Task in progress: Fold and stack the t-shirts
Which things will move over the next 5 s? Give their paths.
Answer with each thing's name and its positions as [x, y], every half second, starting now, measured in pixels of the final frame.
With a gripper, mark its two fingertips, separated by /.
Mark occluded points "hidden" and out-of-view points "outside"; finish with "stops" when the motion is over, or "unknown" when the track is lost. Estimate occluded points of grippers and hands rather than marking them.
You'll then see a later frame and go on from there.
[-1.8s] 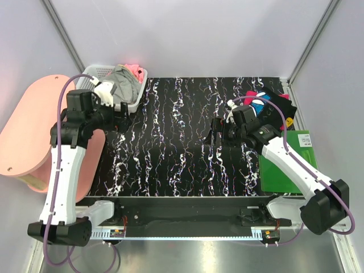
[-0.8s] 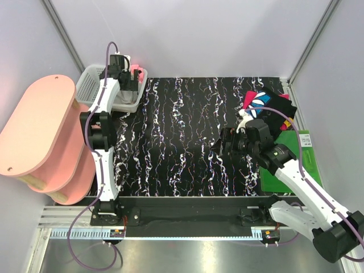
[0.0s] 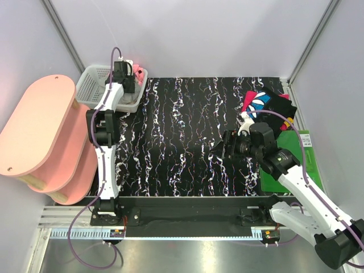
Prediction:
grey t-shirt: [122, 86] [140, 108] [159, 129] [173, 150] [181, 166] [181, 168] [180, 167] [179, 166] [178, 168] stops
robot's left gripper: [124, 90]/[131, 90] [122, 82]/[122, 82] [133, 72]/[133, 73] [175, 144]/[175, 144] [175, 164]/[176, 166] [176, 164]/[176, 165] [171, 158]/[172, 159] [171, 158]/[172, 159] [170, 158]/[172, 161] [170, 158]/[171, 160] [173, 171]/[179, 184]
robot's right gripper: [210, 151]/[222, 151] [208, 151]/[219, 150] [208, 153]/[218, 152] [211, 152]/[220, 151] [211, 154]/[221, 152] [204, 176]/[215, 176] [207, 177]/[217, 178] [203, 174]/[211, 175] [206, 172]/[206, 172] [205, 167]/[205, 167] [205, 168]/[205, 168]

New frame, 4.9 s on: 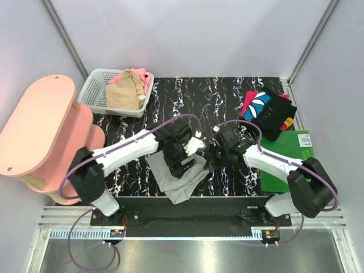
grey t-shirt: [177, 169] [176, 165] [174, 160] [174, 158] [178, 160] [186, 165] [186, 165] [186, 164] [186, 162] [187, 161] [185, 158]
robot's left gripper: [174, 164]/[180, 177] [173, 182]/[174, 184] [167, 157]/[167, 157] [133, 158]/[133, 158] [124, 168]/[127, 171] [144, 138]/[151, 147] [158, 172]/[163, 185] [160, 176]/[160, 176] [157, 171]/[161, 177] [159, 180]/[159, 180] [140, 122]/[140, 122]
robot's right gripper: [205, 168]/[205, 168] [205, 168]/[205, 168] [205, 166]/[205, 166] [209, 154]/[209, 154] [216, 150]/[216, 150] [215, 155]/[215, 155] [214, 154]/[214, 154] [213, 153]/[213, 153] [214, 150]/[214, 150] [213, 151]/[213, 151] [216, 141]/[216, 141]

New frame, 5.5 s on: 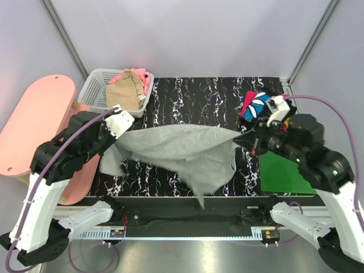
grey t-shirt: [177, 155] [179, 174] [181, 167] [183, 159] [184, 154] stops
robot's left gripper: [106, 135]/[106, 135] [121, 156]/[121, 156] [131, 138]/[131, 138] [116, 114]/[129, 130] [125, 143]/[135, 155] [126, 146]/[132, 152] [123, 147]/[130, 154] [120, 148]/[126, 154] [122, 147]/[128, 152] [125, 147]/[127, 149] [126, 148]/[126, 148]
robot's right gripper: [235, 138]/[235, 138] [231, 139]/[231, 139] [230, 131]/[230, 131] [229, 120]/[238, 122] [231, 132]/[238, 134] [231, 140]/[235, 141] [231, 142]/[234, 143] [231, 143]/[234, 144] [230, 146]/[233, 146] [230, 155]/[235, 157] [228, 157]/[230, 157]

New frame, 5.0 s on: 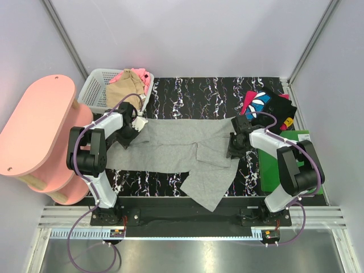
robot's left gripper: [126, 148]/[126, 148] [127, 145]/[127, 145] [125, 141]/[125, 141] [120, 133]/[120, 133] [120, 137]/[120, 137] [121, 138]/[121, 138] [122, 139]/[122, 139] [123, 141]/[123, 141] stops
robot's right gripper: [227, 157]/[231, 158] [229, 156]/[229, 156] [230, 152]/[230, 152] [230, 157]/[231, 158] [226, 165]/[228, 166] [223, 171]/[226, 172] [226, 172]/[226, 172] [229, 170]/[231, 170] [230, 173]/[233, 174] [228, 172]/[231, 172] [228, 172]/[228, 172]

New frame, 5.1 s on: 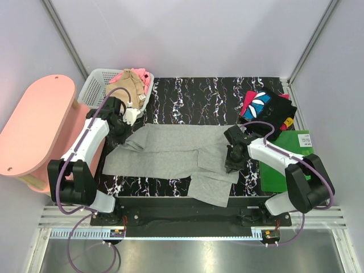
grey t-shirt: [179, 156] [168, 149] [168, 149] [184, 158] [188, 159] [184, 148] [180, 124] [174, 112] [178, 159] [184, 157] [184, 156]
robot's left gripper: [124, 143]/[124, 143] [117, 123]/[117, 123] [86, 99]/[86, 99] [85, 110]/[85, 110] [80, 103]/[80, 103] [92, 76]/[92, 76] [103, 56]/[103, 56] [22, 95]/[22, 95] [73, 92]/[73, 92] [108, 123]/[108, 123] [114, 115]/[114, 115]
robot's right gripper: [227, 171]/[227, 171] [228, 135]/[228, 135] [260, 122]/[260, 122] [281, 126]/[281, 126] [303, 137]/[303, 137] [267, 82]/[267, 82] [243, 50]/[243, 50] [325, 91]/[325, 91] [289, 74]/[289, 74] [241, 99]/[241, 99] [240, 97]/[240, 97]

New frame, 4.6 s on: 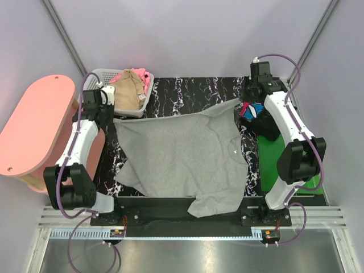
grey t-shirt: [185, 157] [184, 156] [188, 152] [184, 156] [179, 162] [176, 156] [177, 161] [179, 165] stops
robot's left gripper: [110, 120]/[110, 120] [111, 114]/[111, 114] [92, 105]/[92, 105] [73, 108]/[73, 108] [105, 125]/[105, 125] [107, 113]/[107, 113] [111, 120]/[111, 120] [114, 148]/[114, 148] [108, 148]/[117, 152] [127, 131]/[134, 135] [127, 144]/[131, 146]
robot's right gripper: [242, 99]/[242, 99] [240, 103]/[240, 103] [270, 100]/[270, 100] [298, 109]/[298, 109] [248, 100]/[248, 100] [241, 95]/[241, 95] [242, 111]/[242, 111] [246, 132]/[246, 132] [242, 139]/[247, 141] [230, 131]/[232, 132] [225, 131]/[226, 131]

